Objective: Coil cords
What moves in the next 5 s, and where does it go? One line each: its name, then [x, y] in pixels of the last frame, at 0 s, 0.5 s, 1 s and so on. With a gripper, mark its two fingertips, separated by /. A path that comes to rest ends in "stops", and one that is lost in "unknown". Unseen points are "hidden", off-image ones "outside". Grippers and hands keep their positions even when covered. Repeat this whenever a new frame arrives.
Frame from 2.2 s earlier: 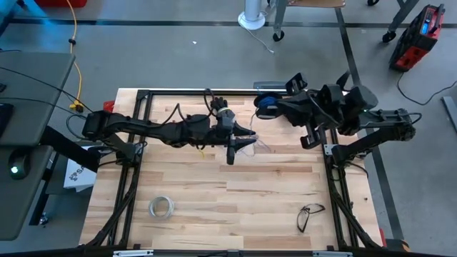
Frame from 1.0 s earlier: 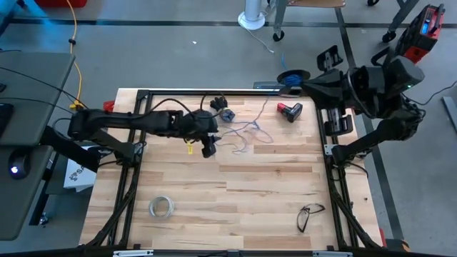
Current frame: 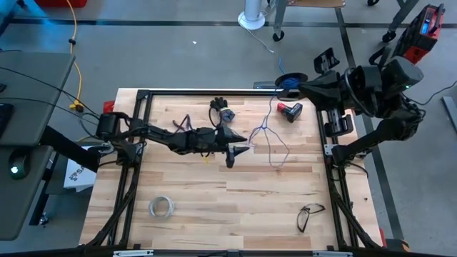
thin blue cord: [268, 134] [266, 133] [265, 132] [257, 135] [244, 140] [227, 141] [220, 144] [220, 149] stops
black spool of blue cord: [291, 86] [290, 87] [289, 88] [289, 86] [289, 87] [288, 106] hidden hidden [273, 178] [272, 177] [270, 176]
robot's left gripper: [248, 140]/[250, 148] [256, 139]/[258, 147] [256, 139]/[258, 144] [255, 144]/[255, 144] [217, 156]/[217, 156] [189, 144]/[189, 144] [185, 137]/[185, 137] [189, 136]/[189, 136] [190, 134]/[190, 134] [192, 134]/[192, 134] [193, 135]/[193, 135]
robot's right gripper: [298, 85]/[298, 85] [295, 87]/[295, 87] [295, 87]/[295, 87] [295, 88]/[295, 88] [290, 82]/[290, 82] [287, 110]/[287, 110] [282, 147]/[282, 147] [276, 173]/[276, 173] [278, 176]/[282, 169] [247, 173]/[248, 164] [241, 179]/[242, 170]

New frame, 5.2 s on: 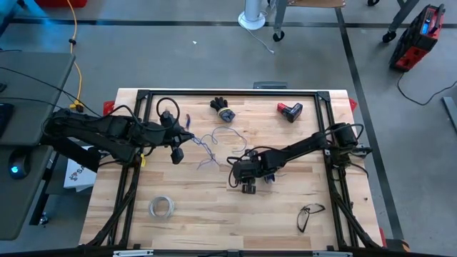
thin blue cord: [218, 148] [216, 148] [219, 143] [220, 145] [217, 151] [215, 159] [213, 164] [211, 165] [211, 165] [211, 166] [207, 170]
black spool of blue cord: [269, 176] [270, 178] [277, 180] [296, 164] [297, 165] hidden hidden [294, 165] stops
robot's left gripper: [193, 135]/[193, 135] [184, 131]/[184, 131] [165, 133]/[165, 133] [159, 154]/[159, 154] [155, 167]/[155, 167] [168, 166]/[168, 166] [172, 173]/[172, 173] [170, 175]/[173, 181] [174, 170]/[177, 181] [175, 174]/[179, 184] [175, 174]/[177, 185]
robot's right gripper: [241, 177]/[242, 172] [251, 171]/[251, 171] [288, 148]/[288, 148] [306, 139]/[306, 139] [306, 140]/[306, 140] [290, 161]/[293, 154] [250, 185]/[252, 175] [243, 190]/[244, 180] [239, 191]/[238, 182] [235, 191]/[234, 184] [236, 190]/[236, 190]

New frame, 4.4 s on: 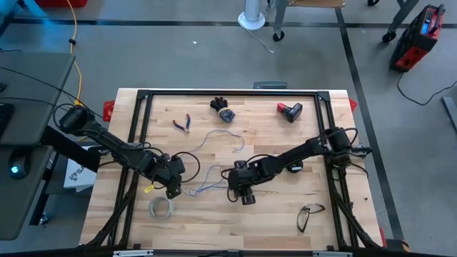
thin blue cord: [211, 166] [207, 170] [204, 173] [204, 173] [204, 172] [204, 171] [204, 168] [205, 153] stops
robot's left gripper: [176, 173]/[179, 184] [176, 177]/[180, 188] [173, 171]/[172, 183] [196, 174]/[199, 185] [203, 175]/[207, 185] [205, 180]/[206, 185] [204, 168]/[204, 168] [187, 141]/[187, 141] [204, 146]/[204, 146] [208, 144]/[208, 144] [208, 143]/[208, 143]
robot's right gripper: [236, 192]/[235, 184] [236, 190]/[236, 189] [239, 191]/[239, 191] [238, 190]/[238, 190] [237, 190]/[237, 190] [237, 190]/[237, 190] [241, 192]/[241, 192] [242, 192]/[242, 192] [225, 158]/[225, 154] [221, 150]/[223, 140] [221, 146]/[222, 141]

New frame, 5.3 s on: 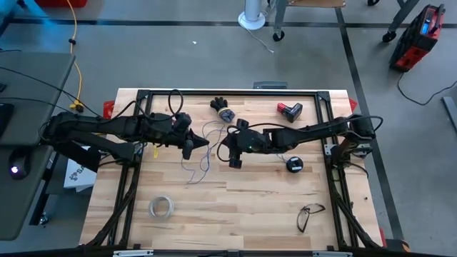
thin blue cord: [208, 152] [211, 141] [209, 138] [209, 137] [216, 135] [219, 134] [219, 133] [224, 144] [227, 153] [232, 152] [234, 151]
robot's left gripper: [208, 142]/[208, 142] [203, 121]/[203, 121] [174, 92]/[174, 92] [181, 108]/[181, 108] [194, 117]/[194, 117] [195, 117]/[195, 117] [195, 113]/[195, 113] [193, 115]/[195, 121] [201, 142]/[203, 150] [211, 163]/[213, 170] [214, 160]/[216, 168]
robot's right gripper: [221, 144]/[221, 143] [228, 153]/[228, 153] [228, 164]/[228, 164] [236, 162]/[236, 162] [249, 138]/[249, 138] [254, 133]/[254, 133] [254, 133]/[254, 133] [254, 137]/[254, 137] [249, 149]/[249, 149] [235, 157]/[235, 157] [255, 138]/[255, 138]

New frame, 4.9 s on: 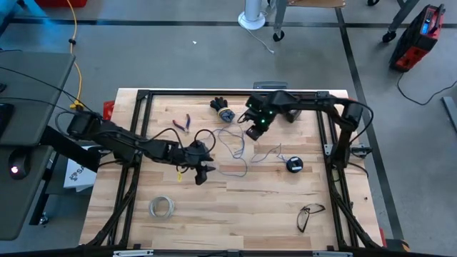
thin blue cord: [234, 151] [235, 151] [235, 151] [236, 151] [236, 151] [236, 151] [233, 142] [228, 135] stops
robot's left gripper: [213, 160]/[215, 168] [215, 161]/[217, 169] [214, 162]/[216, 170] [213, 161]/[215, 169] [213, 161]/[215, 168] [213, 161]/[215, 169] [212, 148]/[215, 155] [197, 122]/[199, 129] [201, 115]/[206, 124] [209, 115]/[214, 123] [198, 118]/[198, 118]
robot's right gripper: [252, 138]/[252, 138] [264, 141]/[264, 140] [262, 135]/[263, 129] [244, 153]/[242, 149] [243, 159]/[242, 156] [243, 158]/[242, 157] [226, 145]/[226, 145] [210, 120]/[210, 120] [210, 116]/[210, 116] [210, 118]/[210, 118] [216, 123]/[216, 123]

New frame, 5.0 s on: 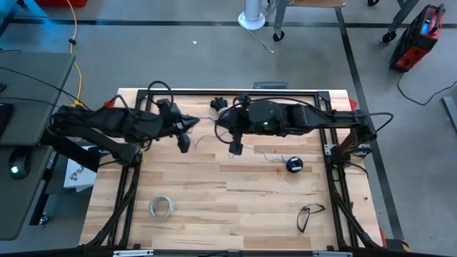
thin blue cord: [226, 136] [222, 131] [222, 123] [226, 121] [231, 124] [237, 125] [236, 126] [232, 137] [235, 145] stops
robot's left gripper: [198, 118]/[198, 118] [186, 115]/[186, 115] [169, 107]/[169, 107] [159, 103]/[159, 103] [179, 116]/[179, 116] [209, 138]/[211, 146] [204, 129]/[206, 143] [184, 108]/[187, 123] [216, 121]/[219, 136] [221, 119]/[229, 132] [222, 115]/[232, 126]
robot's right gripper: [216, 123]/[216, 123] [223, 114]/[223, 114] [272, 87]/[272, 87] [290, 84]/[290, 84] [267, 93]/[267, 93] [255, 101]/[255, 101] [250, 101]/[250, 101] [254, 106]/[254, 106] [233, 104]/[233, 104] [225, 95]/[225, 95] [223, 94]/[223, 94]

